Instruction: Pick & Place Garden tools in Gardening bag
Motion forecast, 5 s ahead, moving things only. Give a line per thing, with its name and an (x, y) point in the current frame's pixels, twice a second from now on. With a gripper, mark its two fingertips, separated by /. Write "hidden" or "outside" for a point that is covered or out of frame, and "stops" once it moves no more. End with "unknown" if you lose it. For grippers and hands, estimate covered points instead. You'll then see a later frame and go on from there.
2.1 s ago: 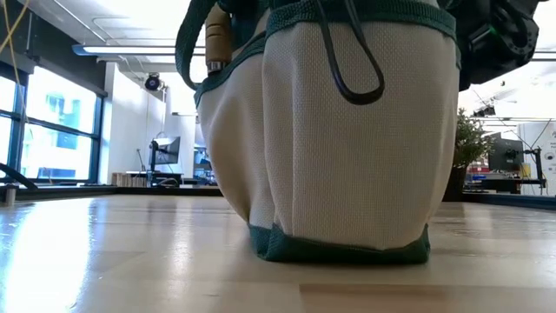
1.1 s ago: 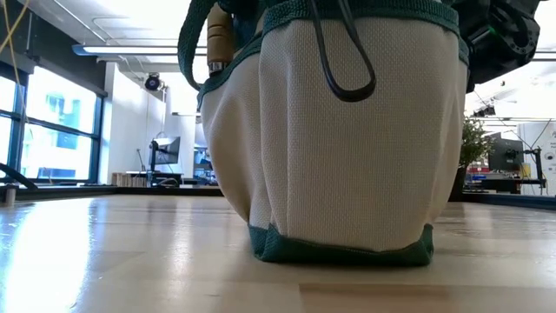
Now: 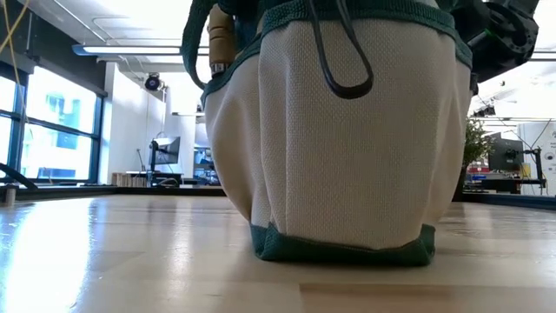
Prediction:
left gripper: outside outside outside outside outside (278, 78)/(308, 74) (283, 104)/(316, 101) (289, 137)/(325, 135) (295, 170)/(334, 170) (295, 191)/(330, 191) (302, 198)/(318, 198)
right gripper: (398, 80)/(411, 84) (407, 89)/(420, 94) (400, 91)/(417, 97) (396, 73)/(424, 81) (392, 57)/(426, 66) (387, 32)/(422, 39) outside outside outside outside outside

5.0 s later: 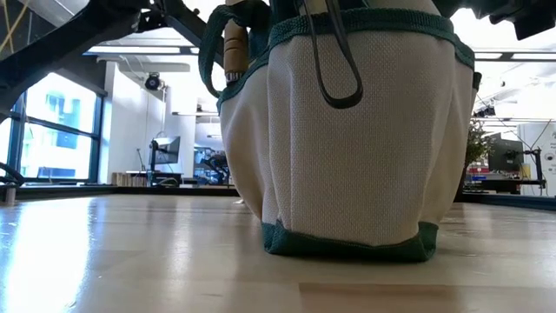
left gripper: (302, 198)/(318, 198) (302, 197)/(314, 197) (317, 130)/(330, 130) outside outside outside outside outside outside outside outside

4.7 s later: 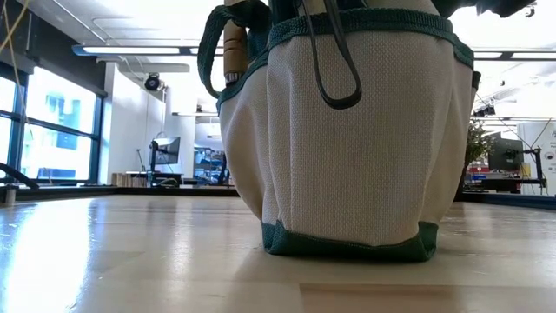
metal trowel with wooden handle: hidden hidden hidden (471, 23) (497, 20) (523, 16) hidden hidden hidden hidden hidden

